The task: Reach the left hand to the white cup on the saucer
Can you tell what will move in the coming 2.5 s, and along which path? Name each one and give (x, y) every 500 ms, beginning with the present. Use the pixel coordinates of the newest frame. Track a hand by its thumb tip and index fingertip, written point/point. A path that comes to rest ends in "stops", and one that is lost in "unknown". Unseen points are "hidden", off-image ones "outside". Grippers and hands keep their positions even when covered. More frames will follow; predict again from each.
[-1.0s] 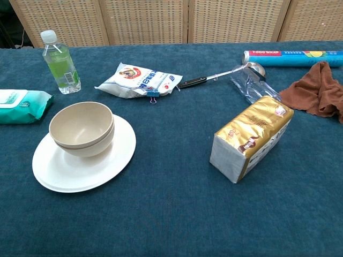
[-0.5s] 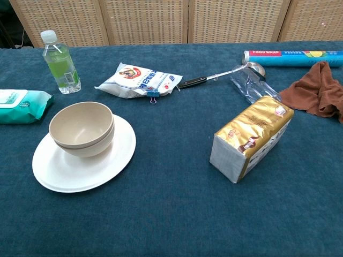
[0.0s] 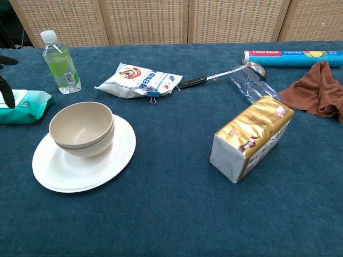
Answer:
beige bowl: (81, 127) (81, 127) (82, 127) (84, 125) (84, 118) (76, 100)
black and silver robot hand: (0, 131)/(12, 107) (35, 141)/(42, 122) (50, 141)/(56, 125) (59, 141)/(64, 129) (60, 134)/(61, 129) (51, 116)/(51, 113)

